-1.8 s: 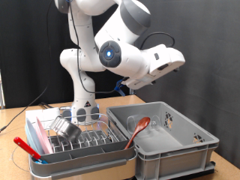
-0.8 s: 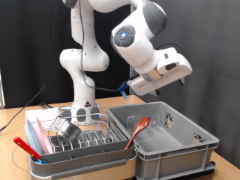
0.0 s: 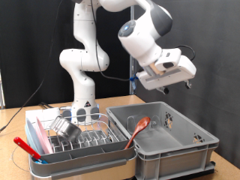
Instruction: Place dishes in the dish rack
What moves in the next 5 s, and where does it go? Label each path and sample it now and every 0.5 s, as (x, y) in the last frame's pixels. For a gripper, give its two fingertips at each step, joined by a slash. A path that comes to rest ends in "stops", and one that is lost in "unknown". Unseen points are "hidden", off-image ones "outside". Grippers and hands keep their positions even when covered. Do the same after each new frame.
robot gripper: (166, 94)/(189, 89) (158, 88)/(180, 87) (143, 84)/(162, 91) (128, 80)/(144, 96) (131, 81)/(146, 98) (134, 83)/(148, 100) (138, 84)/(151, 102) (144, 90)/(153, 108) (145, 97)/(156, 117) (146, 103)/(156, 123) (146, 109)/(154, 127)

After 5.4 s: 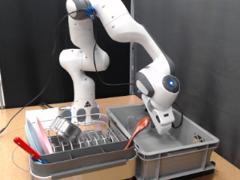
clear wine glass: (143, 123) (143, 123) (143, 123) (143, 123) (143, 123) (143, 123) (142, 123) (146, 123) (150, 114) (152, 101) (153, 93)
robot gripper: (145, 111)/(153, 129) (145, 113)/(152, 130) (145, 115)/(152, 132) (145, 117)/(151, 132) (146, 119)/(150, 129) (147, 121)/(150, 127) (148, 122)/(149, 126) (153, 121)/(154, 124) (158, 110)/(160, 113) (159, 95)/(161, 97) (158, 86)/(161, 88)

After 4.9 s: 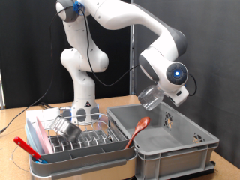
clear wine glass: (154, 95) (148, 86) (146, 81) (148, 75) (146, 72) (130, 67) (119, 65) (110, 64) (100, 63) (86, 65) (80, 67)
robot gripper: (160, 88)/(162, 90) (150, 77)/(153, 79) (146, 72)/(149, 73) (146, 67)/(149, 67) (144, 64)/(147, 64) (129, 59)/(132, 60) (117, 57)/(120, 57) (109, 56)/(112, 56) (98, 55)/(101, 55) (85, 57)/(88, 57) (79, 59)/(82, 59)

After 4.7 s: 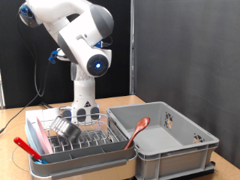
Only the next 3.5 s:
clear wine glass: (81, 65) (79, 69) (77, 82) (80, 93) (82, 102) (82, 108) (82, 111) (81, 113)
robot gripper: (80, 57)/(83, 57) (78, 61)/(81, 61) (77, 74)/(80, 74) (79, 85)/(82, 85) (81, 94)/(85, 94) (80, 98)/(87, 99) (77, 98)/(93, 99) (74, 97)/(99, 99)

